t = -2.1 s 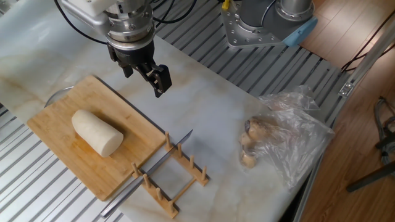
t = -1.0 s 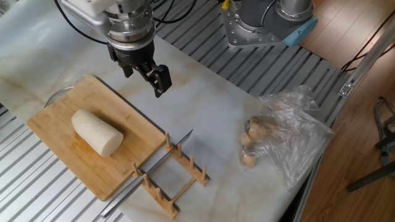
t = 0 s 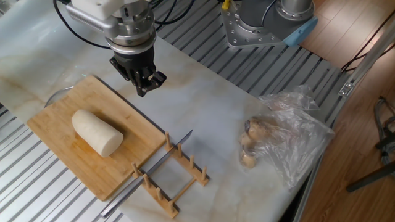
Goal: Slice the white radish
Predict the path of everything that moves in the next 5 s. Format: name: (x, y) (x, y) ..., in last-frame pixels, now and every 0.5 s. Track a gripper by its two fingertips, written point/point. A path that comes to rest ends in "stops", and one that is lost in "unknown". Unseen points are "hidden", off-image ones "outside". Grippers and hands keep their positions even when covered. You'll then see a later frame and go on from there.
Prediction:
gripper: (143, 92)/(143, 92) (140, 94)/(140, 94) (138, 95)/(138, 94) (140, 97)/(140, 97) (145, 95)/(144, 95) (149, 91)/(148, 91) (150, 85)/(149, 84) (148, 91)/(147, 91) (138, 105)/(138, 105) (143, 107)/(134, 101) (141, 126)/(132, 119)

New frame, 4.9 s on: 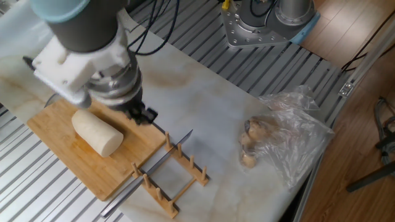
gripper: (141, 121)/(132, 115) (146, 150)/(137, 143) (149, 166)/(139, 157) (144, 170)/(133, 160) (152, 167)/(142, 158) (158, 165)/(148, 156) (160, 167)/(150, 159) (160, 167)/(151, 159) (161, 167)/(153, 160) stops

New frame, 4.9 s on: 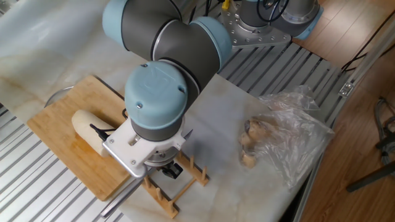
steel cleaver knife: (146, 175) (146, 175) (146, 175) (146, 175) (146, 175) (146, 175) (146, 175) (145, 175) (139, 167) (126, 153) (102, 130)
gripper: (162, 167)/(154, 160) (161, 168)/(154, 161) (160, 168)/(154, 162) (160, 168)/(154, 162) (160, 168)/(155, 162) (160, 168)/(155, 163) (158, 166)/(158, 165) (159, 165)/(158, 165) (155, 160)/(154, 160) (143, 143)/(143, 142) (116, 122)/(116, 121)

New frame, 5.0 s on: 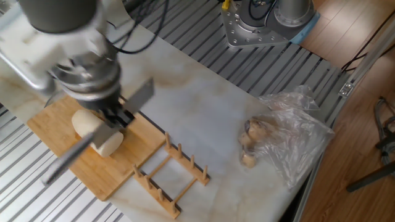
steel cleaver knife: (102, 130) (100, 128) (98, 125) (90, 123) (75, 121) (71, 120) (67, 118) (67, 114) stops
gripper: (115, 121)/(114, 120) (102, 115)/(102, 115) (108, 116)/(108, 116) (99, 117)/(99, 116) (81, 116)/(81, 116) (75, 115)/(75, 115) (73, 112)/(73, 112) (73, 106)/(73, 106) (76, 105)/(75, 105) (78, 108)/(78, 108) (75, 108)/(74, 107)

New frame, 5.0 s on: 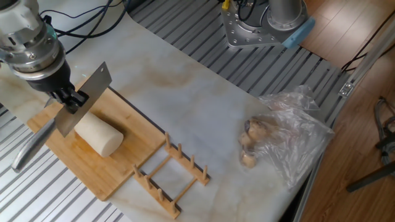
steel cleaver knife: (68, 114) (64, 117) (64, 129) (68, 136) (71, 137) (78, 136) (83, 133) stops
gripper: (75, 108)/(74, 107) (71, 110)/(71, 110) (70, 124)/(69, 123) (74, 133)/(74, 132) (78, 134)/(78, 134) (83, 132)/(83, 132) (89, 128)/(89, 128) stops

